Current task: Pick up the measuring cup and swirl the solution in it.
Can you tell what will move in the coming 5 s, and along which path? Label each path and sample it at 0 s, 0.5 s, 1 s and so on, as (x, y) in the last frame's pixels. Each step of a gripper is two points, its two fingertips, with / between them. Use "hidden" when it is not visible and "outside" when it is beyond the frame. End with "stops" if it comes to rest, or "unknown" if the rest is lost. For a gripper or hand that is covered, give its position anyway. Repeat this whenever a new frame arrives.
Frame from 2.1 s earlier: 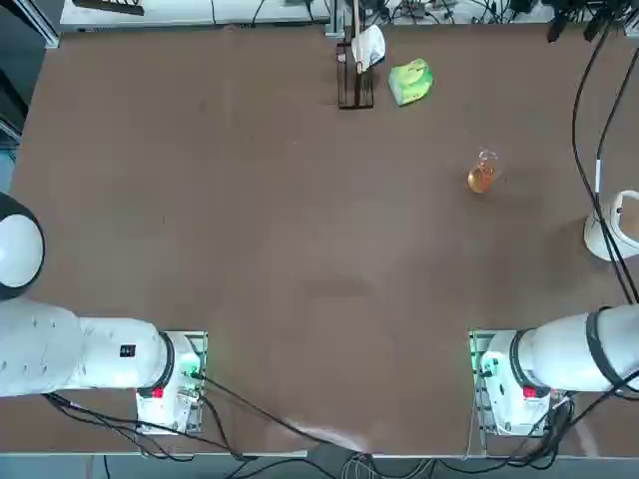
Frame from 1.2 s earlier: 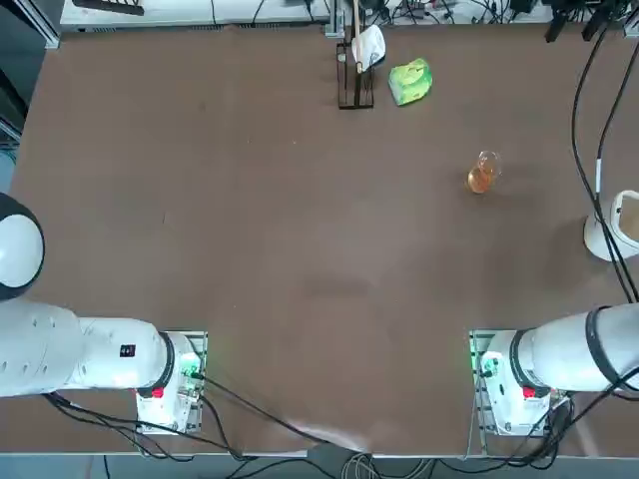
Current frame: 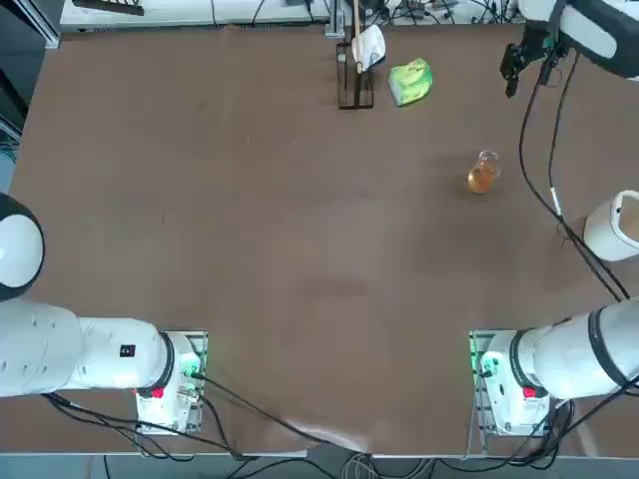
right gripper: (509, 96)/(543, 85) (494, 119)/(526, 108) (483, 141)/(513, 129) (468, 151)/(497, 141) (463, 156)/(491, 147) (464, 156)/(492, 148) (465, 160)/(492, 153) (469, 163)/(491, 158) (472, 164)/(488, 160) stops

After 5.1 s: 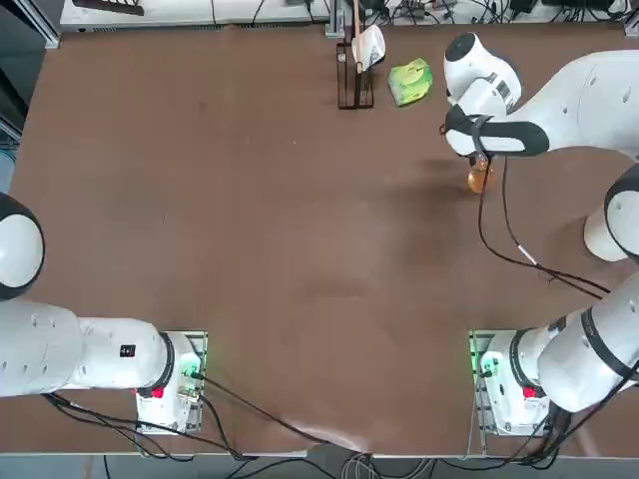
right gripper: (473, 166)/(485, 162) (474, 166)/(484, 162) (476, 161)/(484, 158) (478, 156)/(485, 154) (479, 157)/(486, 155) (484, 157)/(491, 156) (489, 156)/(496, 154) (489, 153)/(496, 152) (486, 156)/(493, 155) stops

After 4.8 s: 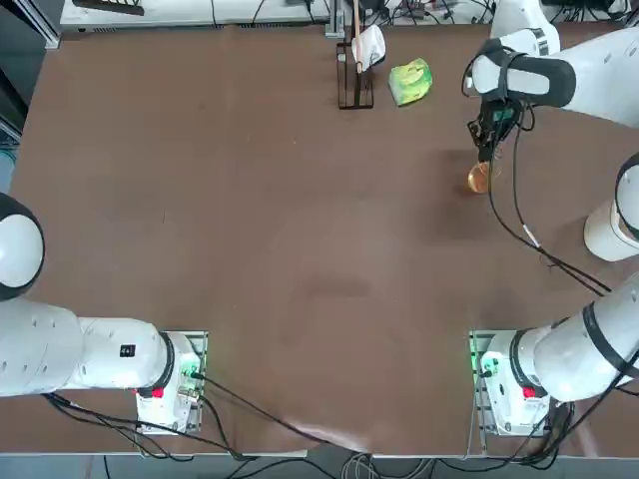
right gripper: (482, 162)/(489, 161) (486, 155)/(493, 154) (489, 149)/(496, 148) (483, 152)/(490, 151) (484, 156)/(491, 155) (493, 155)/(500, 153) (493, 147)/(500, 146) (483, 144)/(490, 143) (480, 150)/(487, 149) (485, 153)/(492, 152) (495, 151)/(502, 149)

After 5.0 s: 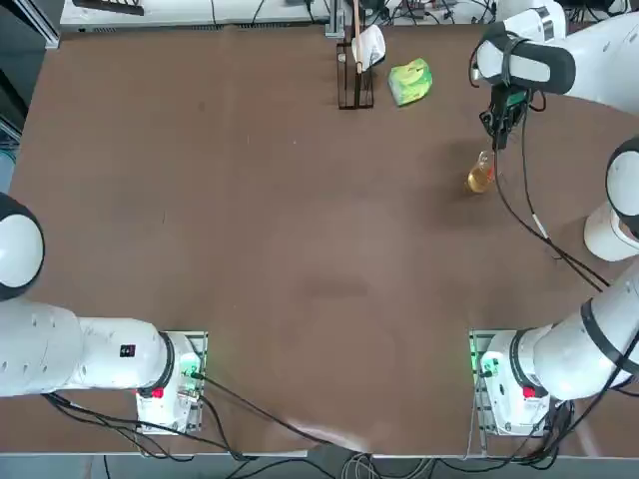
right gripper: (495, 151)/(502, 149) (487, 145)/(494, 144) (482, 148)/(489, 147) (482, 152)/(489, 151) (484, 151)/(491, 150) (483, 153)/(491, 151) (481, 157)/(491, 154) (479, 154)/(493, 150) (478, 134)/(499, 127) (478, 113)/(506, 103) (489, 85)/(522, 76)

